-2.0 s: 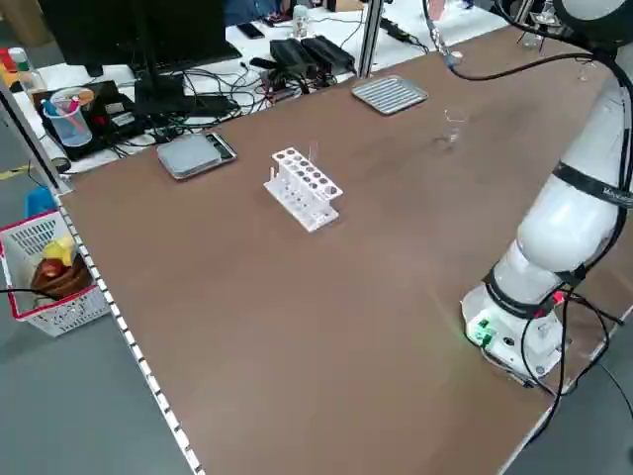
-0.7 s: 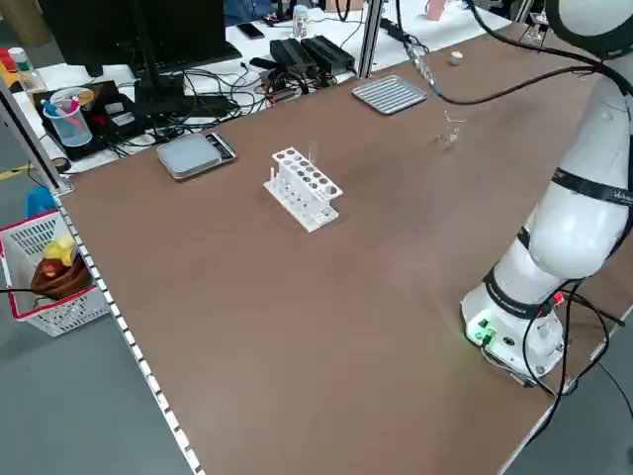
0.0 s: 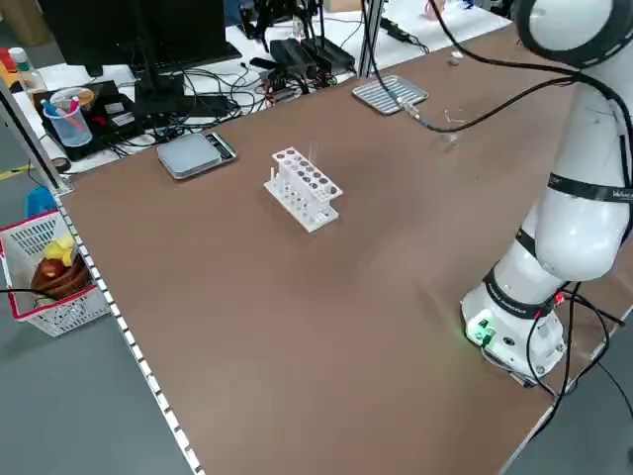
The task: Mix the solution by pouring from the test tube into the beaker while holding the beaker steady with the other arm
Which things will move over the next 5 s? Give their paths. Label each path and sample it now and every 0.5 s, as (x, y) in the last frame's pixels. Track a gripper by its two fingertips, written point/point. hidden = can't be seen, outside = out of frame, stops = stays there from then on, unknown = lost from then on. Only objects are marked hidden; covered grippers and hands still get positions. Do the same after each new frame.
left gripper: (268, 51)/(306, 40) (270, 66)/(305, 63) (273, 80)/(304, 86) (278, 96)/(306, 108) (287, 113)/(314, 127) (296, 131)/(321, 146) (300, 140)/(324, 156) (301, 144)/(324, 160) stops
right gripper: outside outside outside outside outside (477, 89)/(500, 101) (474, 94)/(497, 106) (469, 102)/(492, 114) (465, 107)/(488, 120) (462, 110)/(484, 124) (458, 113)/(481, 127)

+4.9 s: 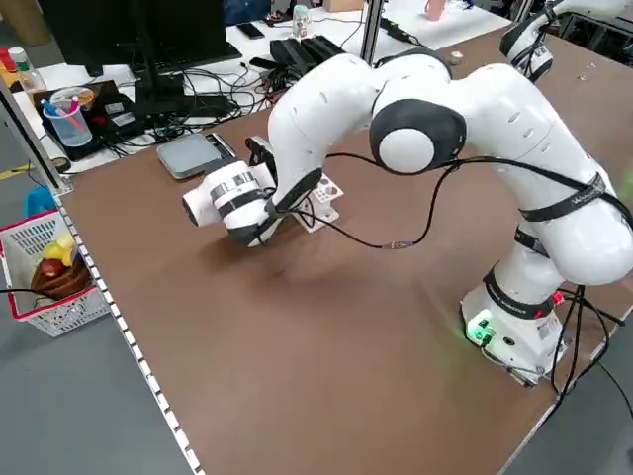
left gripper: (303, 147)/(324, 162) (306, 148)/(321, 158) (310, 149)/(317, 154) (311, 145)/(317, 149) (312, 139)/(318, 143) (313, 134)/(318, 138) (312, 131)/(317, 135) (311, 128)/(316, 132) (310, 126)/(315, 130) (311, 121)/(316, 125) (313, 110)/(319, 114)
right gripper: (459, 113)/(482, 127) (456, 115)/(479, 129) (454, 116)/(476, 131) (451, 118)/(473, 133) (449, 119)/(470, 135) (446, 121)/(467, 138) (445, 122)/(465, 139) (444, 123)/(464, 140) stops

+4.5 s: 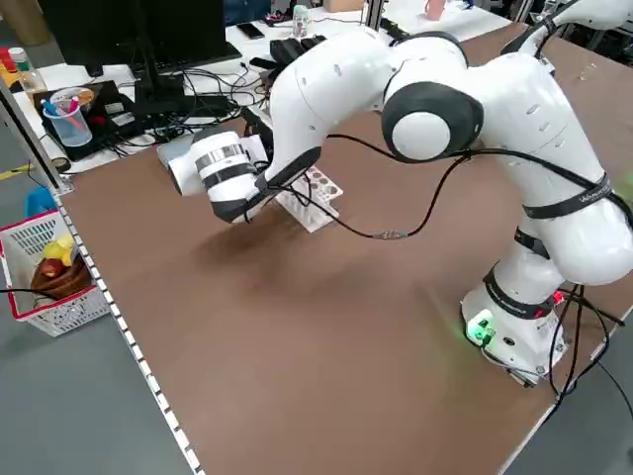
glass test tube: hidden hidden hidden hidden hidden hidden hidden (374, 88) (388, 95) (402, 102) (413, 108)
left gripper: (311, 121)/(316, 125) (313, 110)/(319, 114) (316, 99)/(322, 103) (318, 88)/(324, 92) (330, 86)/(336, 90) (341, 83)/(347, 87) (357, 80)/(362, 84) (374, 80)/(380, 83) (389, 83)/(395, 87) (404, 87)/(410, 90) (418, 92)/(423, 96)

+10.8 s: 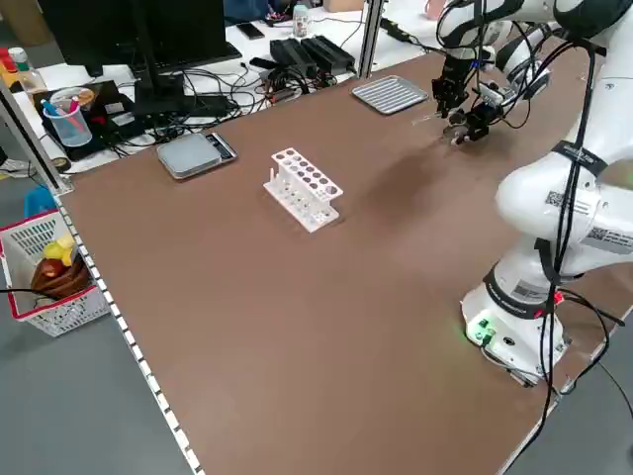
glass test tube: (429, 118) (428, 117) (427, 116) (428, 113) (429, 110) (429, 106) (429, 103) (428, 101) (419, 90) (408, 77) (395, 68)
left gripper: (441, 114)/(445, 118) (439, 114)/(443, 118) (437, 113)/(441, 117) (439, 112)/(443, 116) (439, 110)/(443, 114) (440, 108)/(444, 112) (440, 105)/(444, 110) (440, 99)/(444, 104) (430, 84)/(434, 89) (417, 67)/(422, 71) (402, 55)/(408, 58)

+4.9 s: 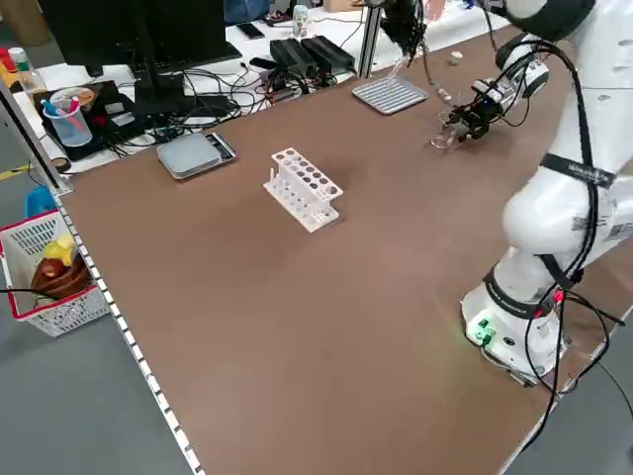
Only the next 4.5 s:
glass test tube: (399, 67) (382, 73) (366, 79) (356, 82) hidden hidden hidden hidden hidden hidden
left gripper: (407, 53)/(411, 57) (386, 59)/(392, 63) (366, 64)/(373, 68) (346, 77)/(353, 81) (326, 100)/(332, 104) (318, 112)/(324, 116) (314, 121)/(320, 125) (311, 129)/(317, 133) (311, 134)/(316, 138) (310, 139)/(316, 143)
right gripper: (442, 124)/(460, 142) (446, 111)/(464, 129) (450, 99)/(469, 116) (453, 83)/(473, 99) (455, 62)/(475, 77) (454, 49)/(471, 61) (451, 38)/(465, 48) (453, 28)/(464, 36) (459, 18)/(471, 27) (466, 8)/(477, 19)

